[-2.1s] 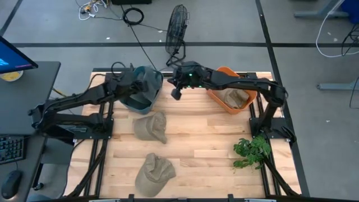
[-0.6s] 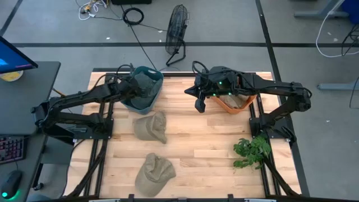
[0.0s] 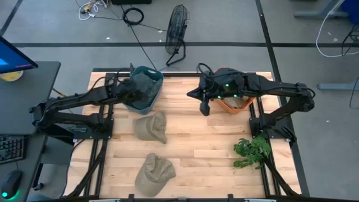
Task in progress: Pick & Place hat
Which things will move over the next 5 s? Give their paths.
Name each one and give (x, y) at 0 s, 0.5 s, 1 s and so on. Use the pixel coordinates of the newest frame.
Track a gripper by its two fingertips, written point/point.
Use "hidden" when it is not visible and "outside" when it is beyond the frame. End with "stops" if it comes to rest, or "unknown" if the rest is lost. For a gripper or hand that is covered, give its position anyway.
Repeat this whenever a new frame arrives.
robot's left gripper: (144, 94)/(144, 94) (157, 111)/(157, 111) (158, 132)/(160, 135) (155, 147)/(157, 150) (156, 146)/(158, 148) (152, 145)/(155, 148) (148, 135)/(150, 138) (149, 126)/(150, 130) (146, 126)/(148, 129) (142, 123)/(145, 125) (150, 124)/(154, 126)
robot's right gripper: (187, 95)/(187, 95) (213, 72)/(213, 72) (212, 84)/(212, 84) (198, 105)/(198, 105) (195, 109)/(195, 109) (184, 122)/(184, 115) (168, 131)/(169, 124) (159, 130)/(161, 124) (161, 132)/(163, 127) (166, 134)/(168, 128) (175, 127)/(176, 121)

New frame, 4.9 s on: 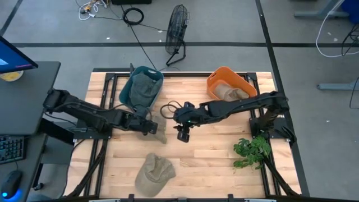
khaki cap: (151, 127) (152, 129) (165, 127) (173, 127) (180, 126) (185, 121) (203, 108) (224, 93) (230, 92) stops
robot's left gripper: (151, 124)/(155, 125) (150, 126)/(154, 127) (163, 124)/(163, 124) (176, 120)/(176, 120) (178, 122)/(178, 122) (179, 117)/(180, 118) (178, 111)/(181, 116) stops
robot's right gripper: (174, 128)/(175, 122) (178, 128)/(179, 121) (182, 128)/(183, 121) (184, 118)/(183, 111) (181, 119)/(180, 112) (183, 116)/(183, 116) (201, 104)/(201, 104) (226, 82)/(226, 82) (228, 83)/(228, 83) (228, 86)/(227, 86) (228, 88)/(228, 84)

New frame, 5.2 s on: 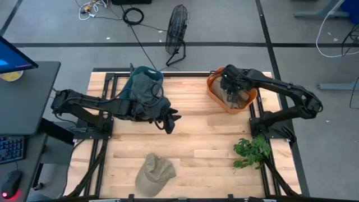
khaki cap: (154, 175) (154, 175) (154, 175) (154, 175) (154, 175) (154, 176) (165, 171) (179, 145) (182, 144) (186, 143) (189, 140)
robot's left gripper: (178, 111)/(181, 116) (166, 131)/(168, 135) (155, 152)/(156, 157) (157, 168)/(158, 174) (155, 174)/(156, 181) (154, 175)/(155, 182) (162, 177)/(162, 178) (172, 152)/(172, 152) (182, 144)/(182, 144) (180, 145)/(179, 145) (184, 143)/(184, 144)
robot's right gripper: (229, 90)/(230, 85) (228, 92)/(231, 86) (216, 99)/(218, 93) (207, 107)/(209, 101) (206, 116)/(206, 109) (206, 116)/(206, 110) (200, 123)/(199, 116) (199, 129)/(196, 122) (187, 128)/(185, 121) (186, 129)/(184, 122) (190, 133)/(187, 126)

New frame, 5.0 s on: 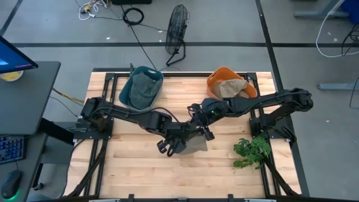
khaki cap: (189, 140) (192, 143) (193, 141) (194, 139) (200, 126) (220, 98) (231, 92) stops
robot's left gripper: (184, 143)/(184, 144) (186, 147)/(186, 147) (188, 145)/(188, 145) (189, 142)/(188, 144) (189, 135)/(187, 142) (185, 126)/(186, 133) (188, 123)/(188, 130) stops
robot's right gripper: (190, 133)/(187, 126) (190, 133)/(187, 126) (192, 129)/(191, 126) (193, 126)/(193, 126) (200, 118)/(200, 118) (228, 92)/(228, 92) (242, 80)/(242, 79) (238, 83)/(238, 83) (240, 86)/(241, 83) (228, 84)/(229, 82) (226, 92)/(226, 92)

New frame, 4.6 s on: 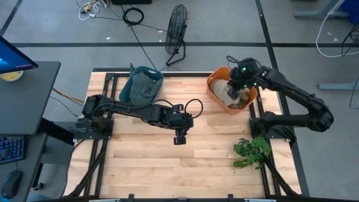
robot's left gripper: (188, 123)/(188, 130) (187, 123)/(188, 130) (187, 123)/(188, 130) (186, 121)/(187, 127) (169, 102)/(171, 109) (152, 100)/(154, 105) (146, 103)/(148, 108) (135, 100)/(136, 104) (136, 104)/(136, 107) (139, 110)/(139, 112) (139, 109)/(140, 110)
robot's right gripper: (227, 84)/(227, 84) (227, 92)/(227, 92) (228, 95)/(228, 95) (230, 86)/(230, 86) (224, 85)/(224, 85) (230, 91)/(230, 91) (232, 100)/(232, 100) (241, 102)/(241, 102) (235, 105)/(235, 105) (231, 111)/(231, 111) (225, 117)/(225, 117)

